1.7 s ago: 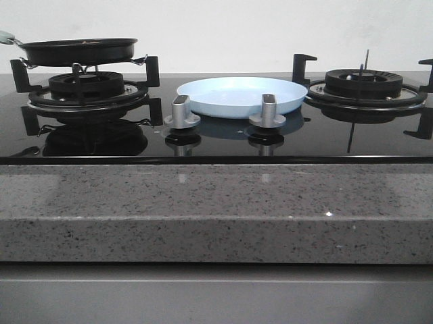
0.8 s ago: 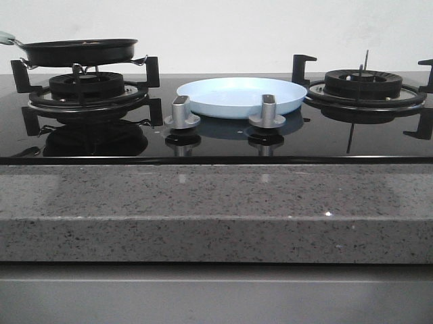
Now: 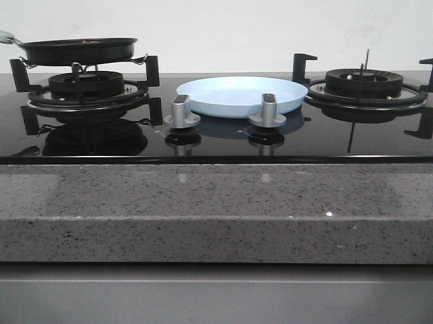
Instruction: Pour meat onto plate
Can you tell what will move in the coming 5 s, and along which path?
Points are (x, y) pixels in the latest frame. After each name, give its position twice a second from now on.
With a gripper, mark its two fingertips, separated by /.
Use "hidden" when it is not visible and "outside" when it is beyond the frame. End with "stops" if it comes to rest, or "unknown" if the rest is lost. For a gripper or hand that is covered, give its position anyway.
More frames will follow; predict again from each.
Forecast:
light blue plate: (242, 97) (242, 97) (242, 97) (242, 97) (242, 97) (242, 96) (242, 96) (245, 97) (236, 85) (228, 30) (223, 55)
robot's right gripper: outside outside outside outside outside (285, 35)/(322, 40) (275, 76)/(296, 77) (275, 87)/(295, 88) (285, 74)/(287, 74) (284, 7)/(286, 8) (273, 20)/(275, 21)

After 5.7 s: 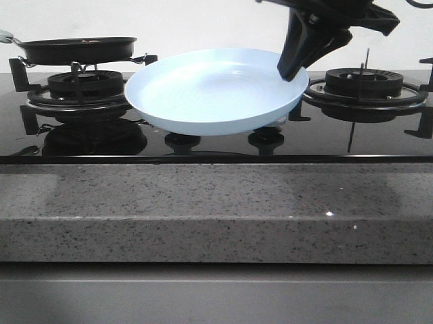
black frying pan: (77, 51) (77, 51) (78, 50) (81, 48) (84, 45) (102, 37) (146, 22) (182, 9) (188, 7) (193, 6) (187, 14)
brown meat pieces: (87, 45) (87, 45) (87, 44) (89, 42) (91, 40) (109, 34) (155, 22) (192, 19) (197, 58) (201, 92) (200, 93)
robot's left gripper: outside outside outside outside outside/(2, 16) outside outside outside outside outside outside

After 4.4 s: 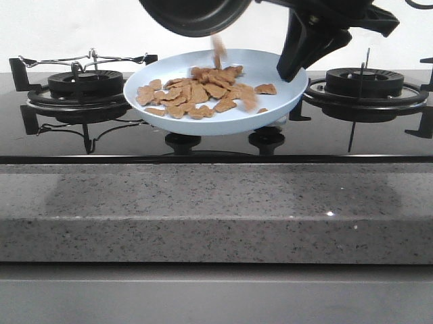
black frying pan: (194, 5) (187, 14) hidden hidden (82, 49) stops
robot's left gripper: outside outside outside outside (0, 20)/(1, 10) outside outside (3, 10)/(3, 9) outside outside outside

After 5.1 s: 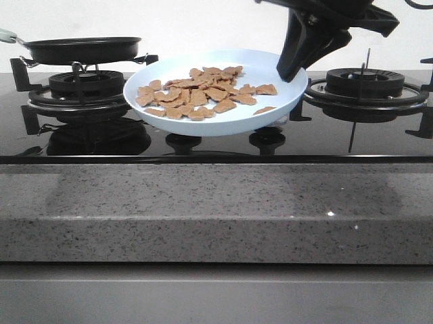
light blue plate: (216, 92) (214, 89) (227, 71) (228, 90) (228, 96) stops
brown meat pieces: (200, 93) (200, 91) (217, 72) (221, 89) (221, 95) stops
robot's right gripper: (289, 66)/(291, 66) (288, 61)/(290, 61) (286, 39)/(288, 39) (285, 82)/(288, 83) (282, 35)/(297, 41) (313, 13)/(313, 13) outside outside outside stops

